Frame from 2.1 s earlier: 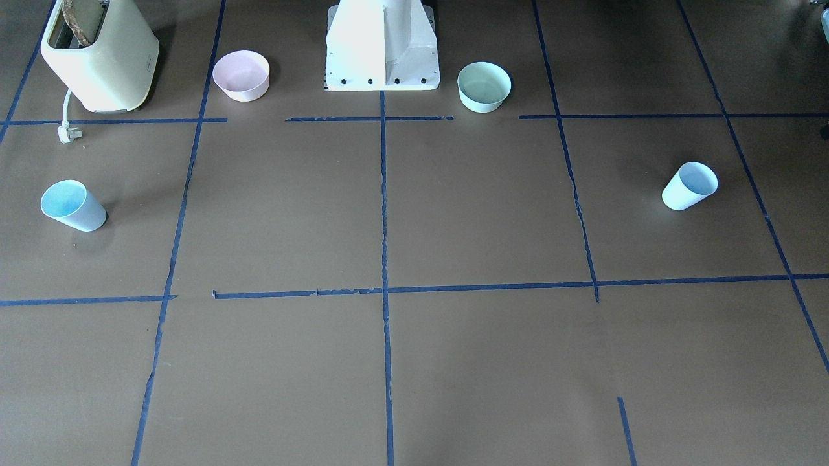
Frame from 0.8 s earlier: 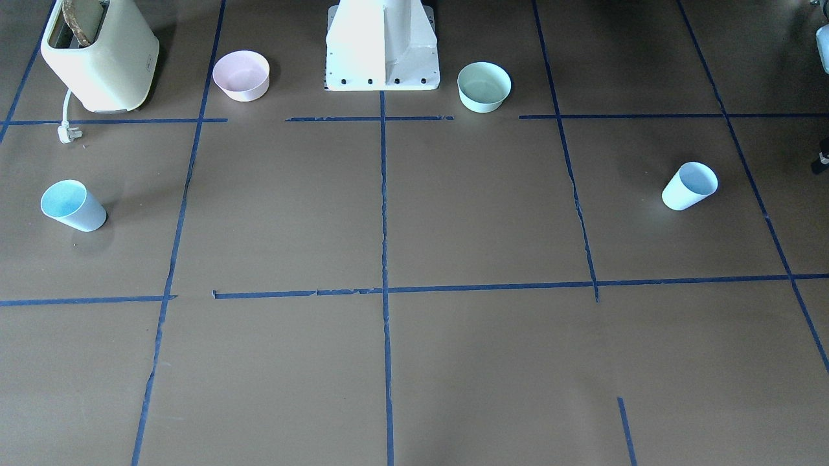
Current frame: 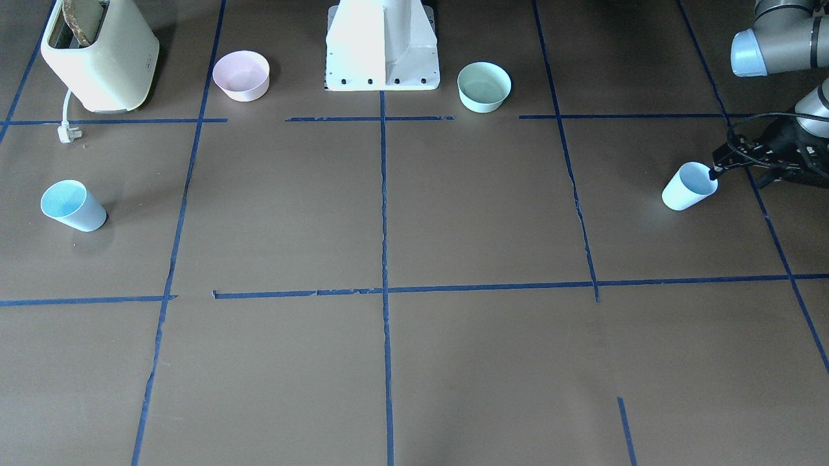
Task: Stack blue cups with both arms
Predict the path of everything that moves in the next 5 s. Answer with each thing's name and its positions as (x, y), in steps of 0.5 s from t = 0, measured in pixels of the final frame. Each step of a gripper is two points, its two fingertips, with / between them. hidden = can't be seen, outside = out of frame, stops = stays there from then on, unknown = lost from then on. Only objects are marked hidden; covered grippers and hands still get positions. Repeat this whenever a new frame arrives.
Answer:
pale blue cup: (689, 185) (688, 183) (686, 181) (674, 183) (604, 190) (463, 197) (399, 203) (376, 207) stops
robot's left gripper: (750, 181)/(707, 173) (735, 179)/(693, 173) (713, 179)/(684, 175) (687, 183)/(686, 183) (639, 199)/(637, 199) (485, 199)/(483, 198) (399, 207)/(397, 207) (400, 206)/(390, 206) (435, 193)/(394, 190) (571, 176)/(521, 166) (769, 162)/(716, 148)

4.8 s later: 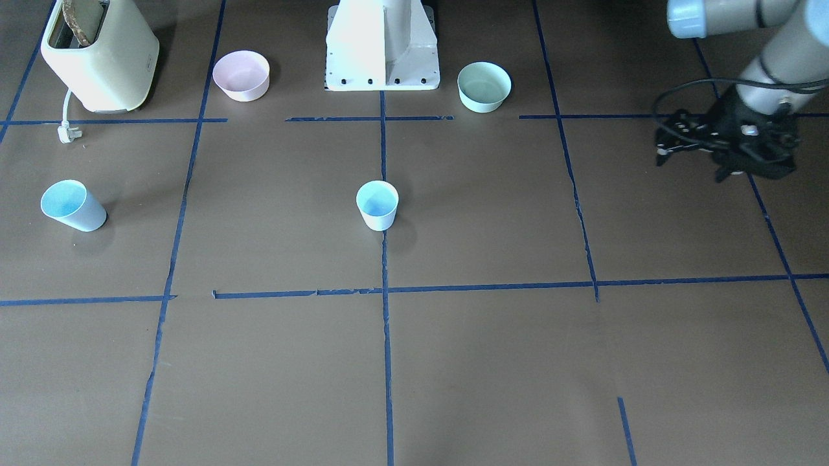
blue cup: (73, 206) (73, 206) (73, 206) (73, 206) (73, 206) (73, 206) (94, 204) (123, 202) (182, 196) (317, 180) (342, 189)
robot's left gripper: (712, 173)/(659, 159) outside/(789, 122) outside/(814, 118) stops
robot's right gripper: outside outside outside (25, 196)/outside (61, 201)/(12, 210) (73, 204)/(25, 212) (68, 208)/(53, 211) (86, 205)/(84, 205) (215, 195)/(213, 195) (328, 179)/(327, 179) (358, 180)/(356, 180)

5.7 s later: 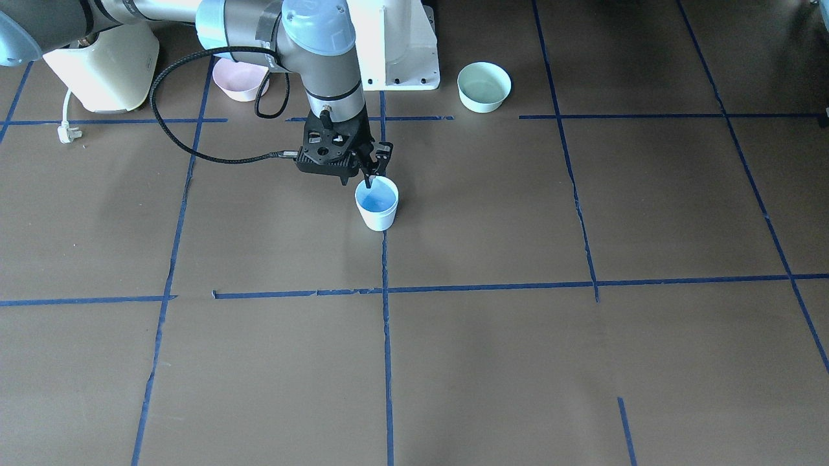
robot's right gripper: (367, 184)/(343, 182) (303, 208)/(252, 208) (104, 218)/(48, 230) outside outside outside outside outside outside stops

